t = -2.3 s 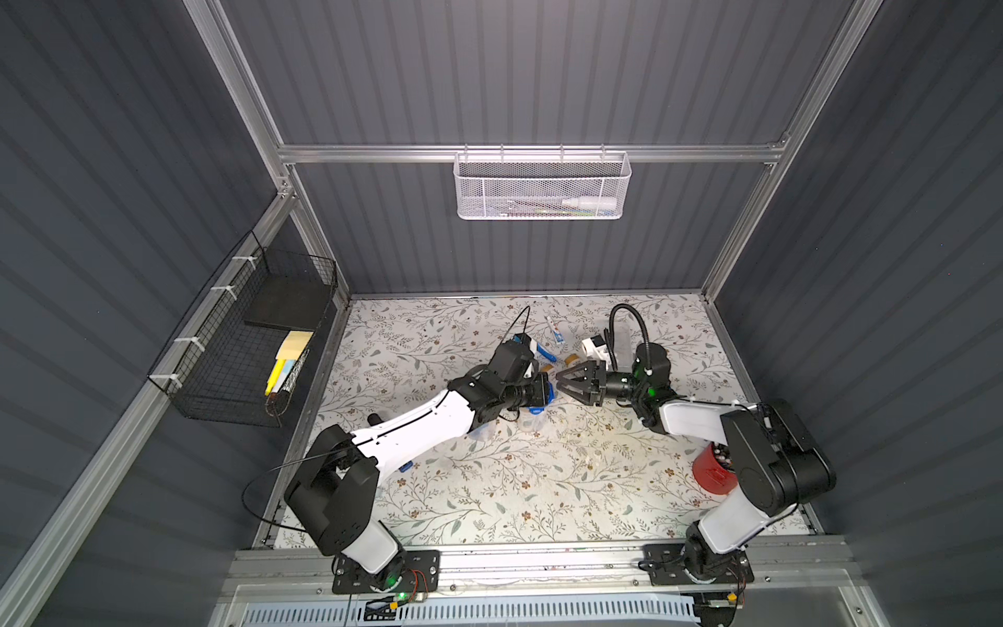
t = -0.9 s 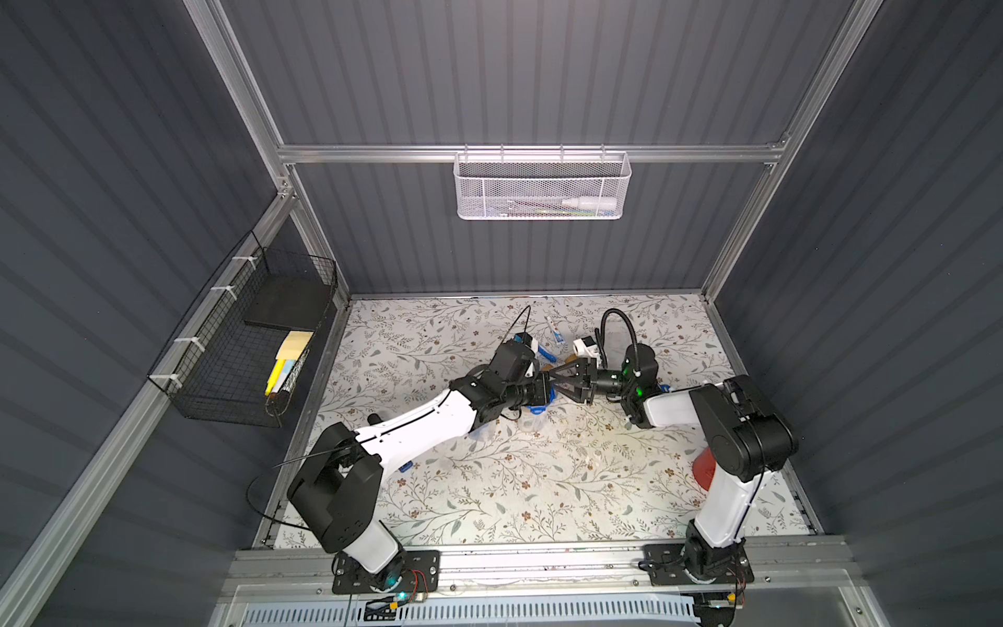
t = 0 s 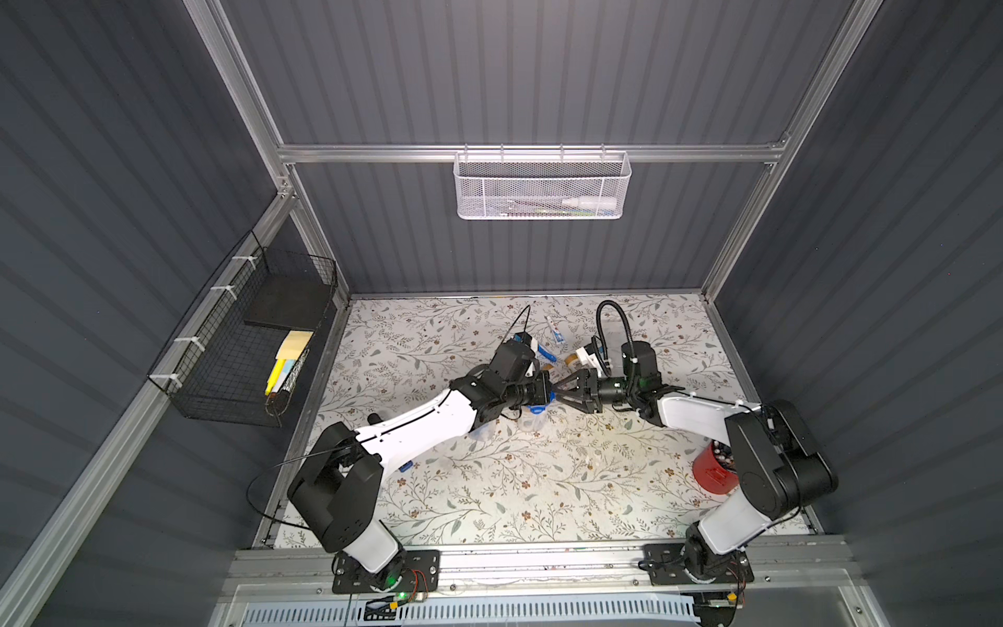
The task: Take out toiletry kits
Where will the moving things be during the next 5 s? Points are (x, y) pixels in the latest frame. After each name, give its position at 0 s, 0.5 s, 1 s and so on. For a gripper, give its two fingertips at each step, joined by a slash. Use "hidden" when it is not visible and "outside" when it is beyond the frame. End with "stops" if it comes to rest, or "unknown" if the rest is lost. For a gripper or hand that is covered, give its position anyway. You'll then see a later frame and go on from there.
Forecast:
left gripper: (547, 404)/(549, 382) (544, 404)/(546, 382) (543, 403)/(544, 381) (542, 403)/(544, 381) (544, 403)/(546, 381) (545, 403)/(547, 381) (545, 403)/(547, 381) (543, 402)/(545, 381) (537, 400)/(541, 379) (531, 397)/(535, 377) (522, 397)/(527, 378)
right gripper: (553, 397)/(552, 384) (551, 395)/(549, 382) (549, 395)/(546, 380) (549, 395)/(545, 379) (551, 395)/(548, 379) (555, 393)/(552, 377) (559, 386)/(557, 371) (562, 373)/(565, 363) (562, 398)/(562, 391) (559, 417)/(558, 412) (549, 403)/(550, 397)

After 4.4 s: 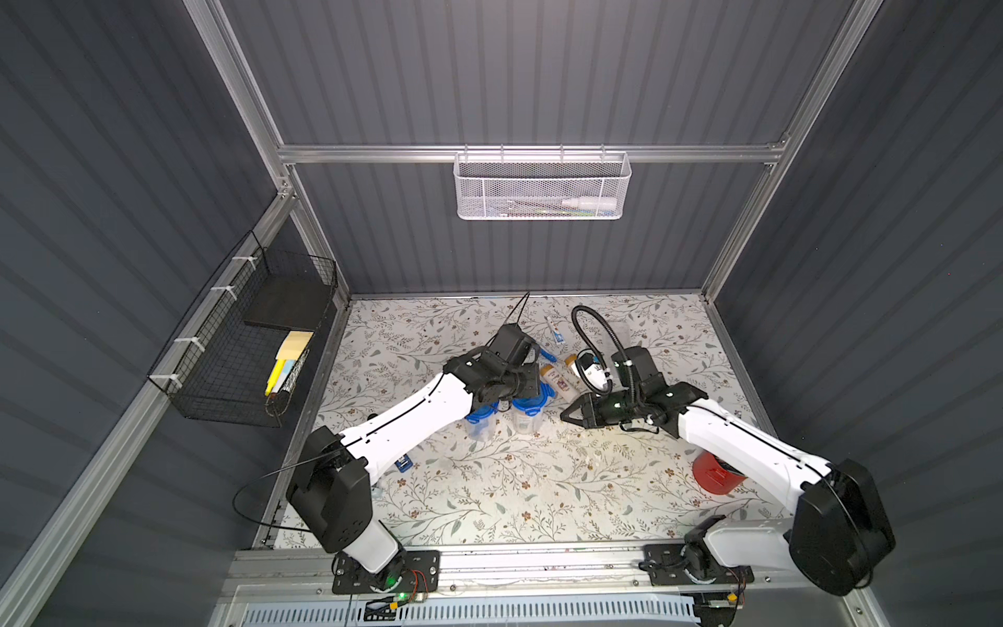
right gripper: (561, 419)/(559, 414) (551, 408)/(552, 402) (538, 381)/(538, 375) (540, 366)/(540, 360) (545, 368)/(543, 360) (544, 374)/(540, 364) (541, 376)/(538, 364) stops

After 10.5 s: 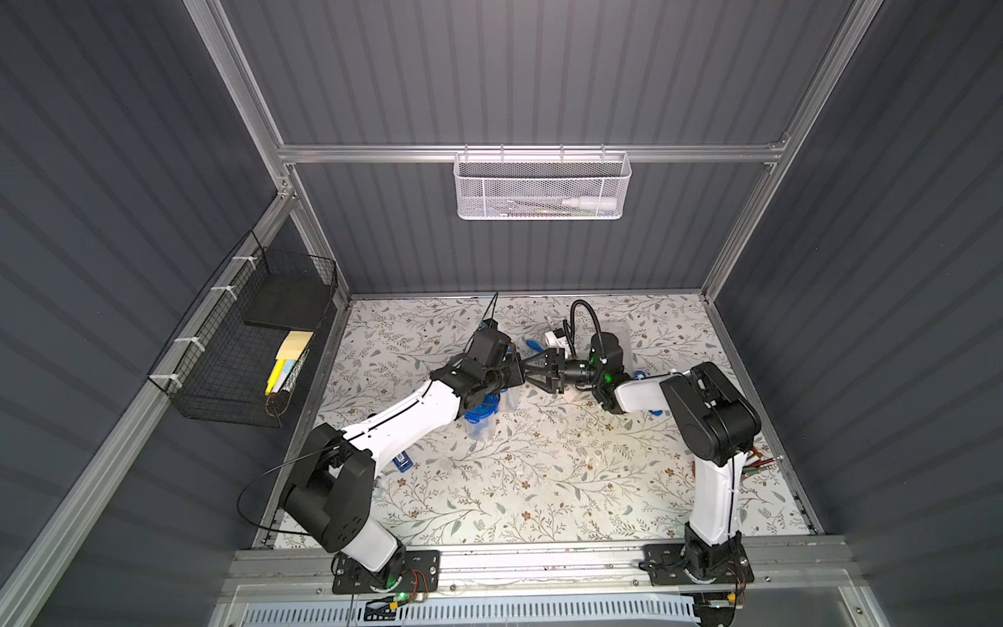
left gripper: (519, 384)/(519, 362) (518, 384)/(518, 361) (518, 384)/(516, 361) (515, 376)/(515, 354) (511, 356)/(514, 337) (498, 353)/(503, 335) (491, 361)/(496, 342) (489, 366)/(494, 346) (495, 366)/(500, 346) (503, 366)/(507, 345) (510, 365)/(515, 345)
right gripper: (525, 378)/(522, 362) (526, 369)/(524, 355) (527, 361)/(525, 348) (527, 367)/(526, 356) (525, 394)/(524, 387) (518, 397)/(518, 391) (522, 385)/(521, 376) (525, 366)/(522, 354) stops

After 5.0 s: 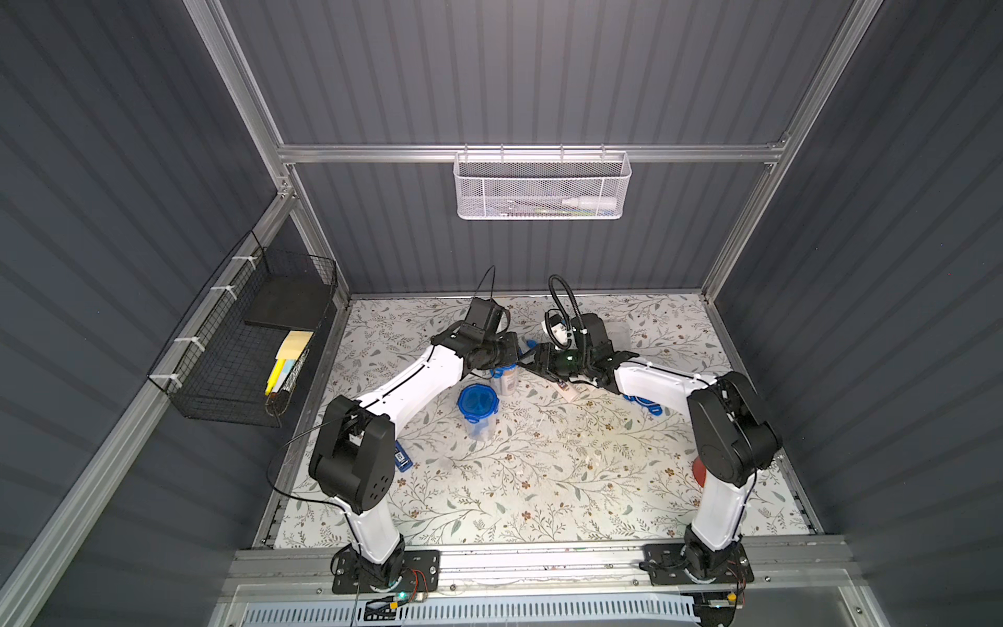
right gripper: (522, 367)/(519, 359) (519, 367)/(515, 357) (517, 365)/(514, 353) (520, 362)/(517, 348) (524, 355)/(522, 341) (522, 325)/(522, 316) (517, 332)/(515, 325) (512, 343)/(509, 334) stops

